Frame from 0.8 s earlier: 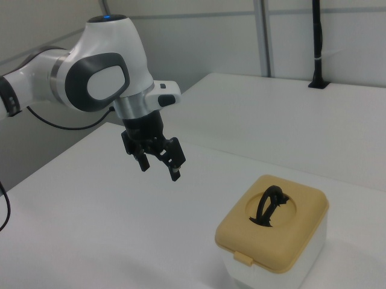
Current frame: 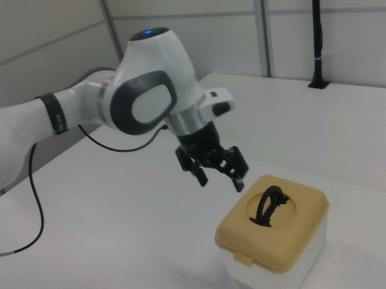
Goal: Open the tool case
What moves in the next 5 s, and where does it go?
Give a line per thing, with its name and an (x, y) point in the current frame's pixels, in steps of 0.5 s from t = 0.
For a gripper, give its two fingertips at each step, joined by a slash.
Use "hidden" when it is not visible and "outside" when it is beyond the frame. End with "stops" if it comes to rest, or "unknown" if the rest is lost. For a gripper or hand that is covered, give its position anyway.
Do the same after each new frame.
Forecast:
tan case lid with black handle: (272, 221) (272, 221) (272, 221) (272, 221) (271, 216) (270, 210) (241, 209) (204, 209) (167, 209) (163, 213) (167, 219)
gripper: (240, 189)/(207, 185) (280, 208)/(246, 200) (279, 201)/(251, 193) (272, 201)/(259, 198) (269, 200)/(265, 199) (271, 189)/(267, 188) (214, 167)/(210, 166) (157, 167)/(154, 166) (152, 191)/(150, 190) (161, 201)/(159, 200) (163, 202)/(161, 201)

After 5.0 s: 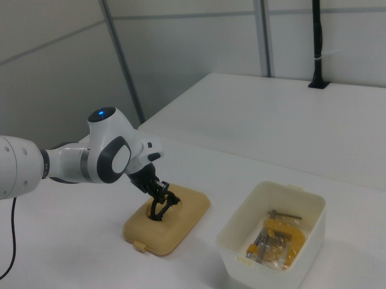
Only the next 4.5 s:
gripper: (163, 202)/(161, 201) (168, 204)/(155, 200) (182, 177)/(160, 170) (190, 162)/(164, 156) (188, 163)/(160, 157) (179, 167)/(152, 156) (178, 168)/(151, 157) (180, 170)/(152, 160) (179, 170)/(151, 160) (173, 168)/(145, 159)

